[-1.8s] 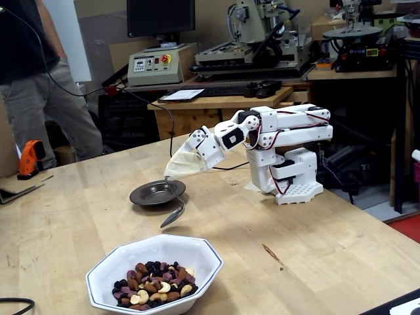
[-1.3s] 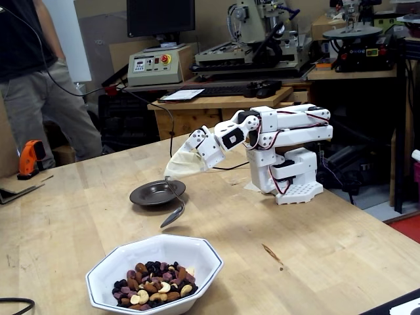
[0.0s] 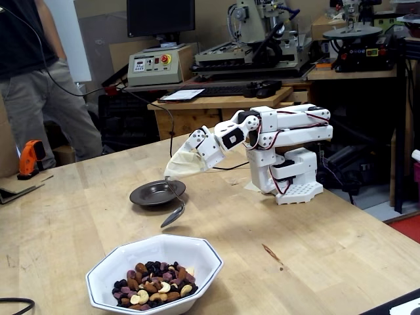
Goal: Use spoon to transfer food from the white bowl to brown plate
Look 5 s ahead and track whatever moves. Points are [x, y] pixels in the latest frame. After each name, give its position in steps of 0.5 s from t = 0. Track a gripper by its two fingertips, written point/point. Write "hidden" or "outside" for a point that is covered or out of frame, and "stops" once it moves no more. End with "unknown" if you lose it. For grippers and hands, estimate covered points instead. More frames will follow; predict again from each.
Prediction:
metal spoon: [175, 207] [175, 207] [173, 205] [165, 186] [151, 148] [136, 156] [105, 165] [122, 199] [130, 214] [137, 220] [151, 236]
white taped gripper: [167, 171]/[166, 177] [167, 171]/[166, 177] [165, 169]/[165, 175] [160, 150]/[161, 156] [153, 111]/[154, 117] [133, 119]/[134, 125] [106, 129]/[108, 135] [127, 162]/[128, 168] [137, 177]/[138, 183] [146, 184]/[146, 190] [160, 198]/[160, 204]

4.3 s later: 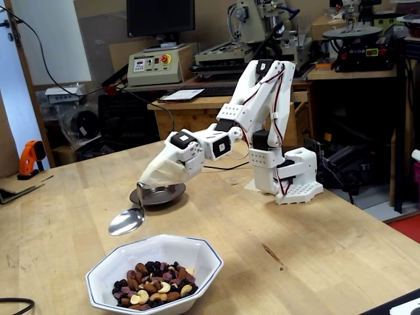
metal spoon: [131, 215] [146, 229] [157, 248] [156, 252] [153, 250] [151, 249] [151, 249] [140, 243] [153, 253] [146, 252] [143, 251]
white taped gripper: [140, 179]/[140, 185] [155, 191]/[155, 197] [167, 212]/[166, 218] [169, 219]/[169, 224] [169, 220]/[169, 224] [169, 220]/[169, 225] [169, 220]/[169, 225] [159, 214]/[159, 218] [172, 223]/[173, 228] [165, 222]/[165, 227] [161, 222]/[162, 226]

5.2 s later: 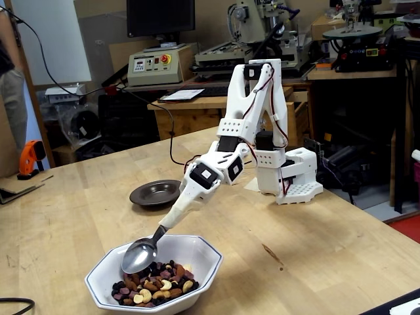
metal spoon: [143, 251] [145, 264] [145, 264] [147, 265] [143, 259] [142, 258] [156, 265] [169, 268] [176, 266] [181, 263] [183, 263]
white taped gripper: [161, 222]/[162, 226] [171, 242]/[173, 246] [169, 240]/[170, 244] [164, 234]/[163, 239] [162, 231]/[162, 236] [159, 229]/[159, 234] [171, 231]/[171, 237] [176, 229]/[176, 235] [176, 225]/[177, 231] [178, 221]/[179, 227] [180, 220]/[180, 226]

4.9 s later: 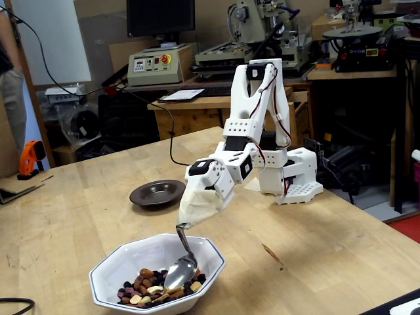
metal spoon: [182, 262] [185, 264] [182, 268] [173, 277] [175, 274] [162, 263] [138, 234] [93, 197] [87, 195] [87, 180] [88, 163]
portion of nuts and raisins: [169, 294] [169, 294] [168, 294] [167, 295] [167, 294] [153, 284] [126, 251] [79, 210] [76, 207] [77, 189] [78, 170]
white taped gripper: [179, 220]/[180, 226] [181, 222]/[182, 228] [177, 228]/[178, 234] [166, 242]/[167, 247] [171, 238]/[171, 244] [160, 219]/[161, 225] [140, 186]/[140, 192] [101, 154]/[102, 160] [93, 157]/[93, 163] [92, 145]/[92, 151] [93, 131]/[93, 137]

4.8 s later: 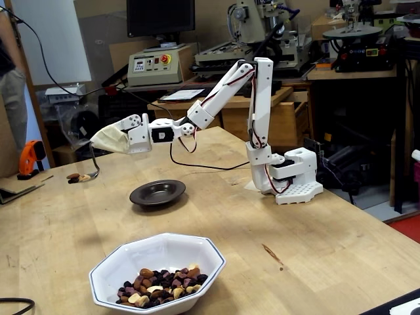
metal spoon: [87, 171] [90, 152] [96, 145] [107, 140] [124, 136] [136, 136] [148, 142] [156, 160] [158, 162] stops
portion of nuts and raisins: [77, 178] [80, 157] [86, 151] [98, 146] [115, 143] [127, 143] [140, 150] [150, 167] [152, 172] [156, 191] [157, 196]
white taped gripper: [92, 138]/[92, 144] [95, 121]/[95, 127] [101, 115]/[101, 121] [112, 110]/[112, 116] [129, 106]/[129, 112] [141, 106]/[140, 112] [151, 114]/[151, 120] [156, 131]/[156, 137] [158, 137]/[157, 143] stops

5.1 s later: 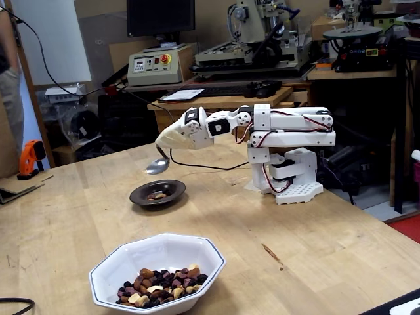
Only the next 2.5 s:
metal spoon: [159, 163] [148, 156] [138, 149] [131, 145] [140, 154] [145, 159]
white taped gripper: [158, 138]/[157, 143] [148, 127]/[148, 132] [138, 115]/[138, 121] [131, 108]/[132, 114] [139, 117]/[140, 123] [144, 122]/[144, 128]

